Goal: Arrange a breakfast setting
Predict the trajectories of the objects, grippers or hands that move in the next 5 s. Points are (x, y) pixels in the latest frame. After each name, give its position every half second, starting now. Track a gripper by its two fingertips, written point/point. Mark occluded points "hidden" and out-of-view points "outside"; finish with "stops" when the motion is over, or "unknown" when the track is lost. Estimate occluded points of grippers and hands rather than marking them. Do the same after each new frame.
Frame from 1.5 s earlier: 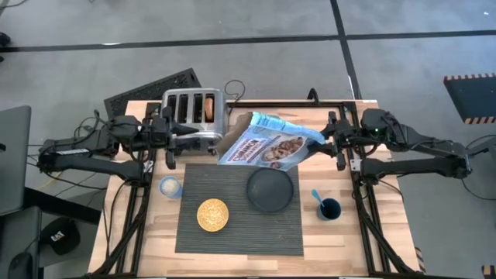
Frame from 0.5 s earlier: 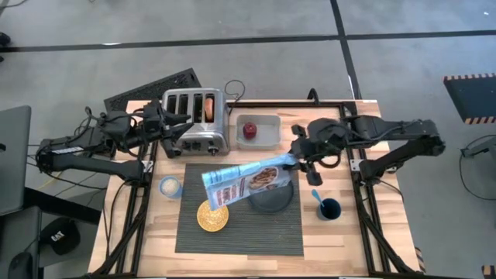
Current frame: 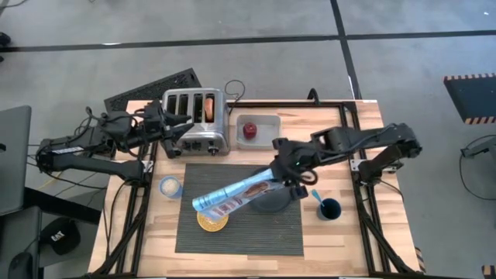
blue cereal bag: (236, 196) (231, 197) (227, 198) (223, 198) (236, 189) (249, 180) (262, 171) (262, 140) (257, 126) (249, 125) (243, 130)
robot's left gripper: (192, 118)/(194, 124) (192, 118)/(194, 124) (192, 119)/(194, 125) (192, 119)/(194, 125) (192, 121)/(194, 127) (192, 122)/(194, 128) (203, 130)/(205, 136) (212, 137)/(214, 143) (217, 140)/(219, 150) (218, 132)/(224, 147) (234, 136)/(237, 153)
robot's right gripper: (274, 180)/(271, 172) (270, 180)/(267, 172) (265, 181)/(262, 173) (267, 182)/(264, 174) (273, 180)/(270, 172) (288, 176)/(286, 168) (298, 169)/(297, 161) (299, 146)/(300, 139) (293, 142)/(294, 135) (282, 137)/(282, 130) (276, 144)/(276, 136)

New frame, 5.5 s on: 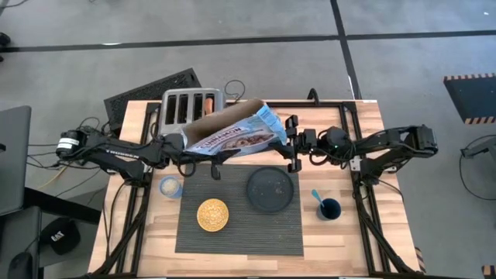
blue cereal bag: (236, 129) (236, 131) (230, 131) (225, 131) (224, 134) (230, 142) (236, 150) (246, 162) (245, 180) (233, 191) (228, 193)
robot's left gripper: (240, 143)/(241, 148) (238, 143)/(239, 148) (235, 142)/(236, 147) (238, 140)/(239, 144) (238, 139)/(239, 144) (230, 136)/(231, 152) (197, 139)/(199, 153) (190, 136)/(193, 149) stops
robot's right gripper: (269, 144)/(268, 137) (270, 152)/(269, 131) (270, 149)/(269, 128) (259, 151)/(255, 128) (257, 140)/(256, 130) (255, 138)/(255, 133) (267, 145)/(266, 141) (279, 156)/(278, 152) (281, 170)/(280, 166) (270, 179)/(269, 175) (262, 181)/(261, 177)

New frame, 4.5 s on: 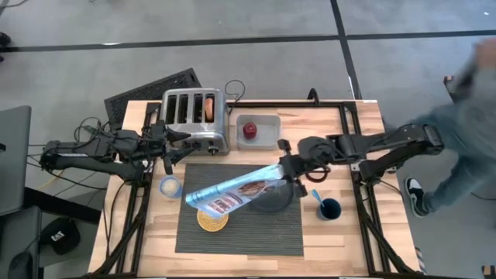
blue cereal bag: (233, 191) (228, 193) (223, 195) (221, 195) (220, 195) (220, 196) (220, 197) (221, 196) (222, 194) (225, 193) (229, 191)
robot's right gripper: (270, 179)/(269, 175) (262, 181)/(261, 177) (256, 181)/(254, 177) (255, 179)/(253, 175) (254, 179)/(253, 175) (255, 180)/(253, 176) (254, 180)/(253, 176) (255, 180)/(253, 176) (256, 180)/(255, 176) (261, 176)/(259, 172) (263, 175)/(261, 171)

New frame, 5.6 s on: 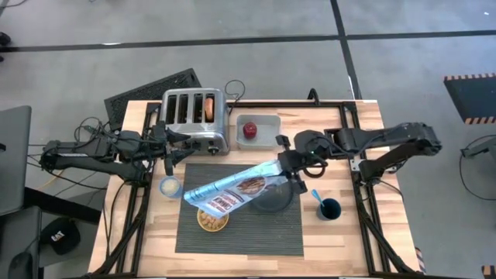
blue cereal bag: (234, 189) (237, 191) (241, 191) (242, 191) (246, 184) (250, 176) (255, 167) (269, 127) (284, 85) (289, 75) (280, 94)
robot's left gripper: (191, 137)/(194, 150) (191, 137)/(194, 150) (193, 137)/(196, 150) (195, 138)/(198, 151) (195, 138)/(198, 151) (195, 138)/(198, 150) (195, 133)/(198, 146) (194, 128)/(196, 142) (205, 132)/(206, 147) (225, 132)/(226, 149) (244, 128)/(249, 144)
robot's right gripper: (269, 176)/(268, 172) (272, 178)/(271, 175) (274, 181)/(273, 177) (276, 180)/(275, 177) (276, 180)/(275, 177) (279, 177)/(277, 173) (289, 162)/(288, 159) (302, 135)/(302, 131) (316, 101)/(316, 97) (310, 108)/(310, 104) (292, 128)/(291, 124)

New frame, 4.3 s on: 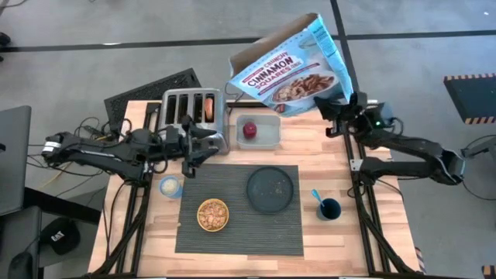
blue cereal bag: (293, 67) (284, 87) (274, 106) (265, 120) (258, 118) (252, 116) (254, 125) (259, 136) (264, 142) (264, 137) (260, 124)
robot's left gripper: (217, 132)/(218, 149) (237, 130)/(240, 146) (251, 130)/(255, 146) (253, 138)/(253, 139) (249, 136)/(249, 136) (234, 134)/(234, 134) (233, 145)/(233, 145) (233, 150)/(233, 150) (233, 151)/(233, 151) (242, 153)/(242, 153) (235, 136)/(235, 136)
robot's right gripper: (315, 96)/(315, 93) (294, 124)/(294, 120) (292, 129)/(292, 125) (292, 131)/(292, 127) (291, 134)/(289, 123) (290, 129)/(290, 116) (295, 135)/(295, 121) (294, 142)/(293, 135) (290, 141)/(290, 140) (282, 136)/(282, 135) (299, 113)/(300, 113)

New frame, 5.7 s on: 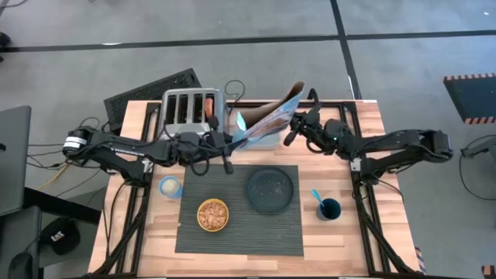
blue cereal bag: (268, 119) (262, 129) (264, 134) (265, 140) (266, 142) (270, 133) (295, 111) (312, 106) (313, 113) (311, 114) (309, 114)
robot's left gripper: (247, 137)/(247, 137) (245, 139)/(245, 139) (244, 143)/(244, 143) (245, 148)/(245, 148) (246, 150)/(246, 150) (243, 143)/(243, 146) (220, 135)/(223, 145) (223, 137)/(227, 147) stops
robot's right gripper: (281, 114)/(281, 114) (281, 118)/(282, 117) (292, 126)/(295, 121) (293, 149)/(295, 134) (284, 149)/(285, 135) (286, 140)/(287, 139) (315, 117)/(316, 117) (323, 128)/(323, 128) (321, 136)/(321, 136) (318, 143)/(319, 143) (313, 135)/(314, 135)

